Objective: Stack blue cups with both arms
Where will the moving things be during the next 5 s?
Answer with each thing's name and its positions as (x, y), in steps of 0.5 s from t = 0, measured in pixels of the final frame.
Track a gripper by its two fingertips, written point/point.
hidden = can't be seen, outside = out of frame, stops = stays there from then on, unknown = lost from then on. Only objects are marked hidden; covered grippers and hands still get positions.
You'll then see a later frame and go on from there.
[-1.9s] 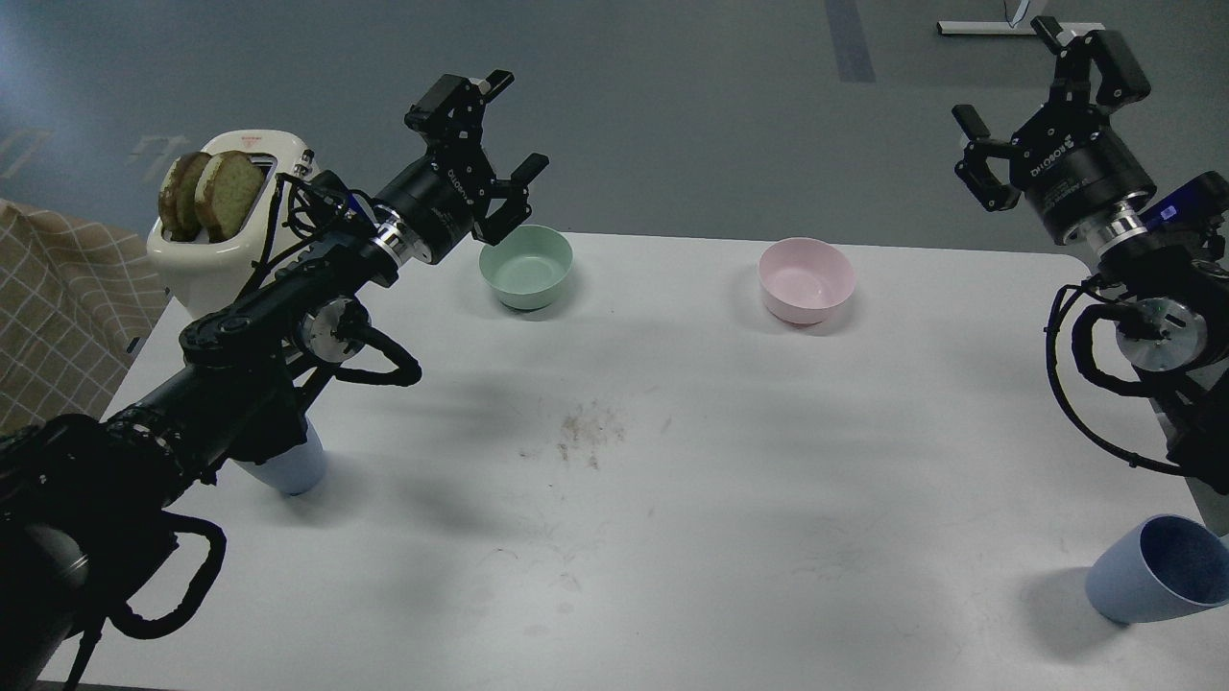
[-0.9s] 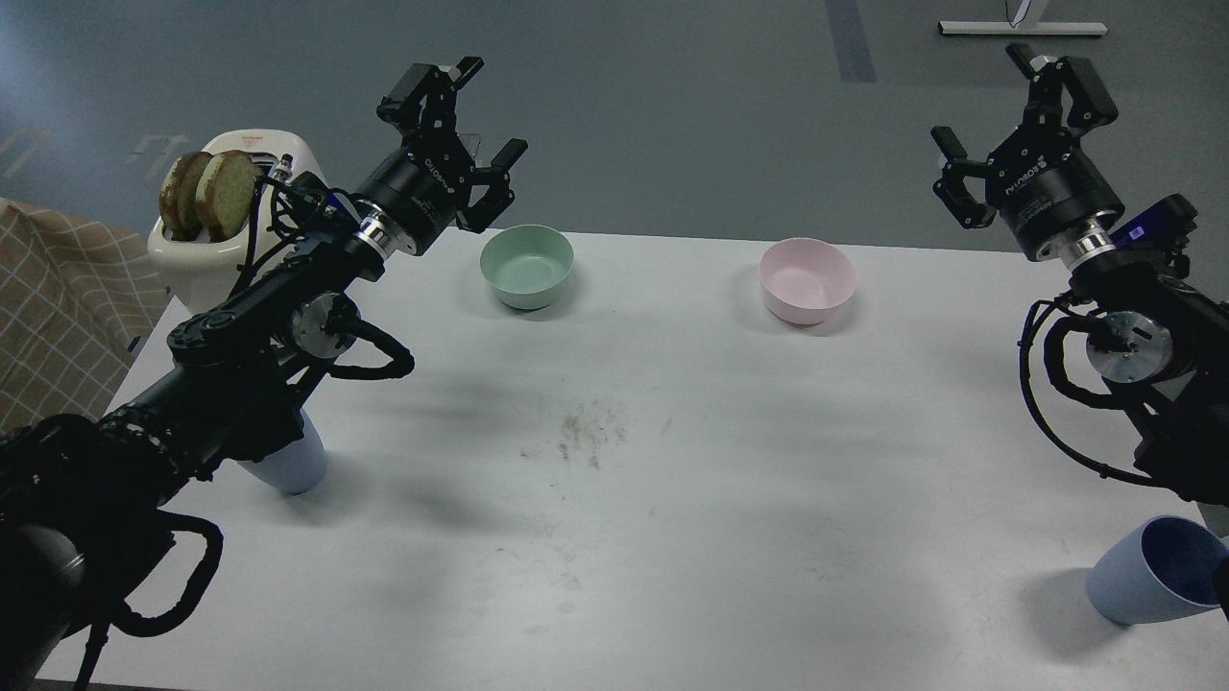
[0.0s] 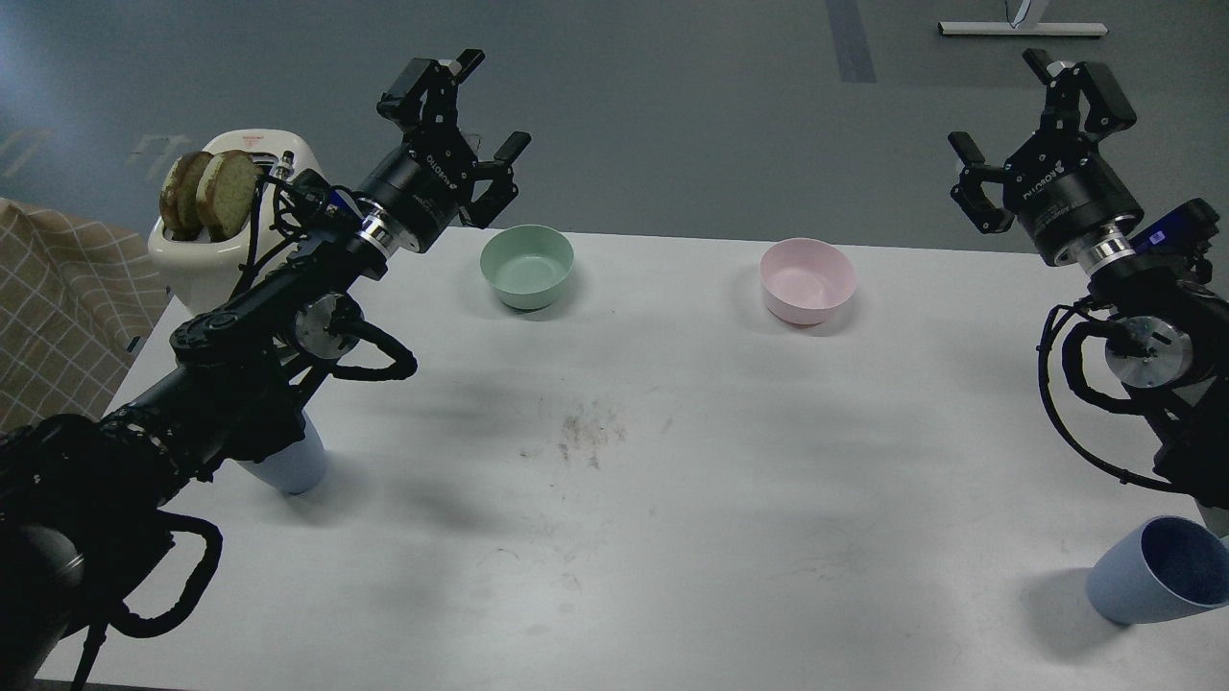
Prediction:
blue cup: (275, 441) (275, 441) (275, 441) (275, 441) (275, 441) (275, 441) (275, 441) (275, 441) (283, 438) (304, 387) (516, 336)
robot's left gripper: (483, 55)/(528, 131) (493, 52)/(536, 129) (494, 50)/(538, 127) (492, 34)/(532, 115) (375, 88)/(360, 137) (296, 307)/(240, 291) (257, 404)/(196, 384) (279, 409)/(239, 396) (262, 413)/(262, 413) (253, 391)/(253, 391) (455, 271)/(455, 271)
robot's right gripper: (1037, 52)/(962, 128) (1038, 51)/(962, 127) (1040, 47)/(964, 124) (1057, 43)/(980, 121) (1064, 45)/(986, 122) (1064, 46)/(986, 123) (1059, 51)/(981, 128) (1051, 56)/(975, 132) (1049, 67)/(974, 142) (1060, 57)/(983, 133) outside

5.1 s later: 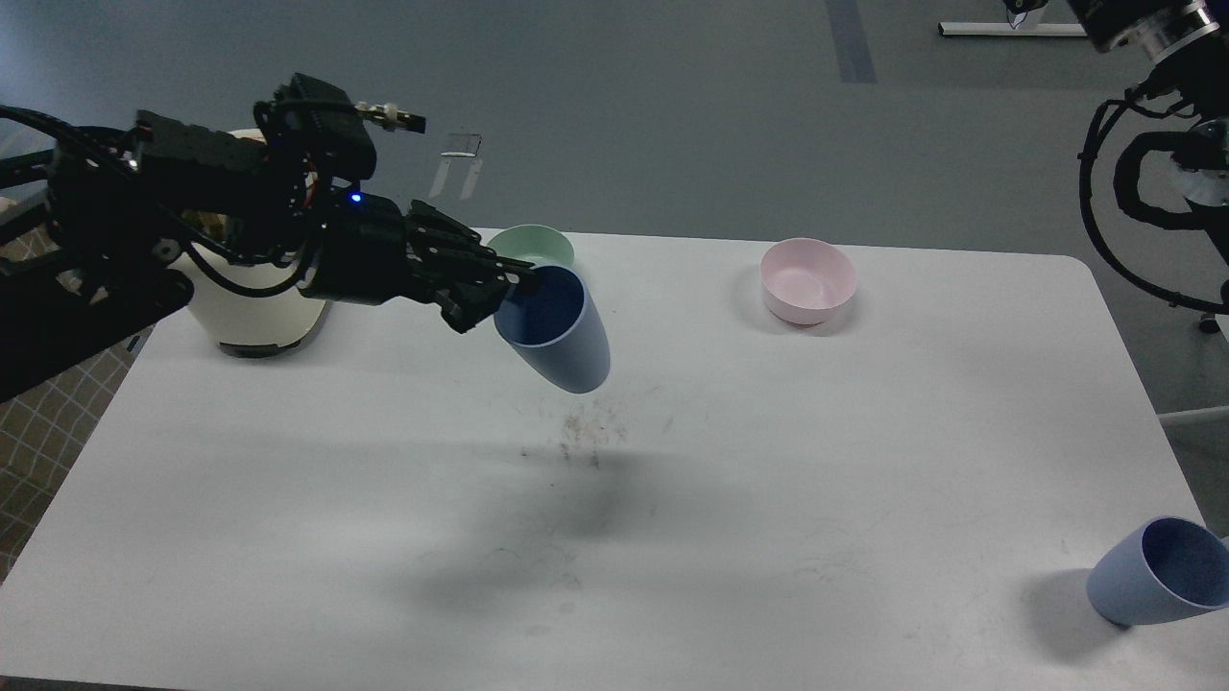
blue cup: (553, 328) (638, 389) (699, 430) (687, 428) stops
robot's left gripper: (503, 277)/(503, 277) (674, 344)/(674, 344) (704, 391)/(704, 391) (686, 392)/(686, 392) (707, 416)/(679, 350) (733, 193)/(677, 161) outside outside/(572, 56) (605, 6)/(590, 80) (605, 28)/(590, 100) (607, 42)/(592, 113)
robot's right gripper: outside outside outside outside outside outside (1108, 152)/(1136, 197) (1186, 457)/outside outside (1225, 546)/outside (1183, 550)/outside

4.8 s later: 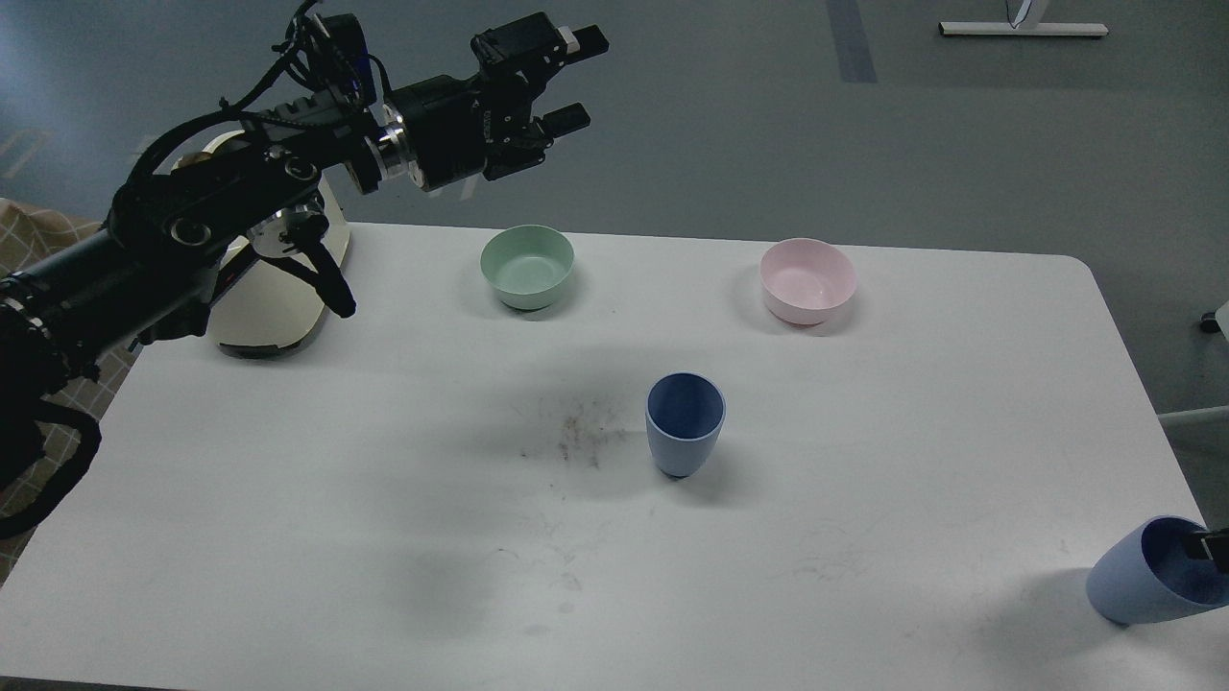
blue cup: (1160, 570) (1163, 562) (1166, 554) (1096, 484) (931, 377) (768, 285) (732, 333) (715, 354) (708, 373) (697, 391) (684, 396)
robot's left gripper: (607, 42)/(592, 113) (605, 47)/(590, 117) (600, 53)/(586, 123) (607, 56)/(592, 126) (598, 53)/(583, 123) (588, 50)/(574, 120) (575, 47)/(562, 116) (575, 46)/(562, 116) (575, 45)/(562, 115) (570, 44)/(558, 114) (561, 36)/(549, 108)
robot's right gripper: (1190, 544)/outside (1188, 568)/(1224, 555) (1195, 550)/(1195, 550) (1176, 450)/(1176, 450) (1018, 274)/(1018, 274) (791, 259)/(791, 259) (731, 315)/(731, 315) (725, 338)/(726, 337) (723, 353)/(726, 349) (713, 368)/(741, 334) (733, 209)/(793, 184)

